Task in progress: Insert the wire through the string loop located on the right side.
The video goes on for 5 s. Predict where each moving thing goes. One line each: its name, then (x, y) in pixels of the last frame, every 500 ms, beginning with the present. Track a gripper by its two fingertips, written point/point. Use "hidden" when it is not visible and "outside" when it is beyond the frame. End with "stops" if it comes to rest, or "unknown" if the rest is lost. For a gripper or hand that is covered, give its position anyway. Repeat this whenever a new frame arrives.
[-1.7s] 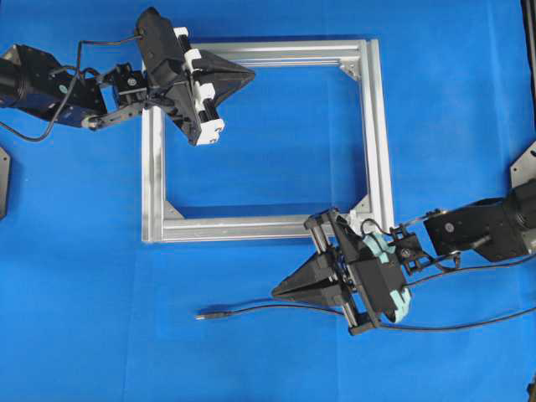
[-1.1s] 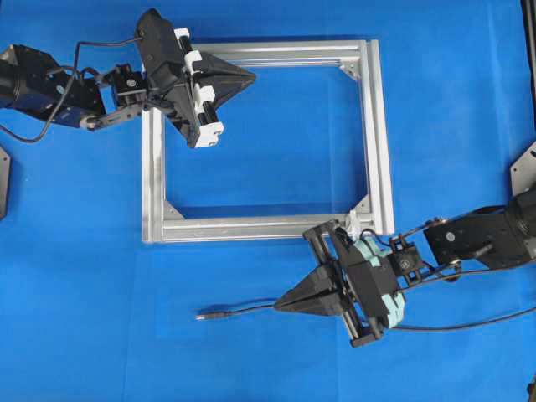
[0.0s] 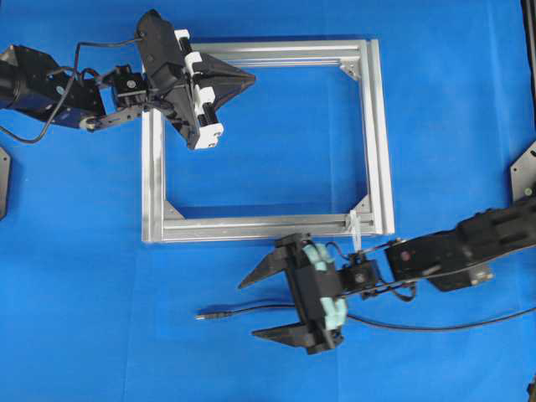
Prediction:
black wire with plug: (366, 322) (366, 319) (366, 316) (365, 315) (364, 315) (364, 315) (364, 315) (364, 315) (365, 315) (399, 294) (441, 265)
robot's right gripper: (247, 339)/(234, 286) (236, 334)/(228, 284) (233, 309)/(232, 308) (234, 310)/(233, 309) (233, 315)/(233, 314) (234, 316)/(234, 314) (234, 316)/(234, 314) (235, 315)/(234, 314) (234, 316)/(234, 314) (298, 303)/(298, 302) (397, 273)/(397, 272)

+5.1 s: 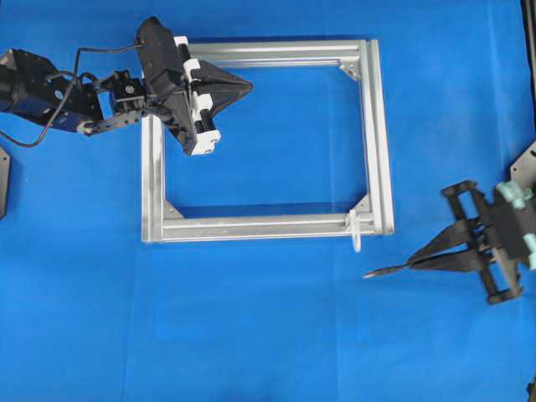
black wire with plug: (450, 259) (452, 241) (453, 227) (453, 226) (452, 225) (452, 224) (452, 224) (451, 224) (436, 232) (426, 230) (425, 229)
robot's left gripper: (246, 88)/(247, 92) (247, 93)/(248, 96) (247, 93)/(248, 96) (247, 93)/(248, 97) (247, 93)/(248, 97) (247, 94)/(248, 97) (247, 93)/(249, 96) (248, 95)/(249, 99) (247, 95)/(249, 99) (248, 96)/(249, 99) (256, 154)/(256, 157)
robot's right gripper: (410, 268)/(410, 267) (425, 258)/(425, 257) (413, 230)/(412, 229) (412, 230)/(412, 229) (412, 230)/(411, 228) (411, 230)/(411, 228) (411, 230)/(411, 229) (409, 230)/(409, 229) (376, 234)/(375, 233) (353, 228)/(353, 227) (353, 228)/(353, 227)

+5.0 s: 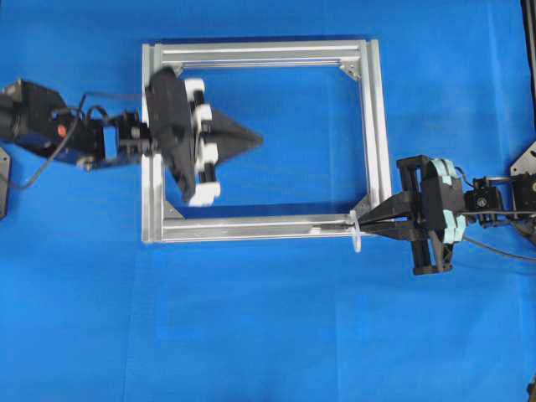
robot's left gripper: (256, 145)/(256, 149) (257, 216)/(257, 220) (312, 220)/(312, 224) (340, 226)/(340, 230) (339, 201)/(340, 256) (331, 209)/(333, 258) (331, 208)/(334, 257) (331, 209)/(333, 258) (331, 212)/(333, 259) (332, 230)/(333, 238) (333, 230)/(333, 237)

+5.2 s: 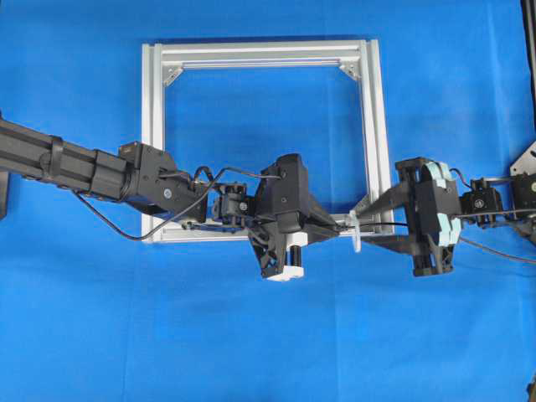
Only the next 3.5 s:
black wire with plug: (425, 229) (425, 229) (410, 230) (370, 237) (335, 238) (338, 234) (340, 231) (343, 228)
robot's left gripper: (332, 230)/(333, 238) (333, 230)/(333, 237) (303, 228)/(303, 236) (218, 217)/(217, 225) (146, 212)/(145, 220) (127, 211)/(126, 219) (129, 194)/(122, 239) (130, 192)/(123, 243)
robot's right gripper: (355, 244)/(353, 217) (357, 258)/(352, 203) stops

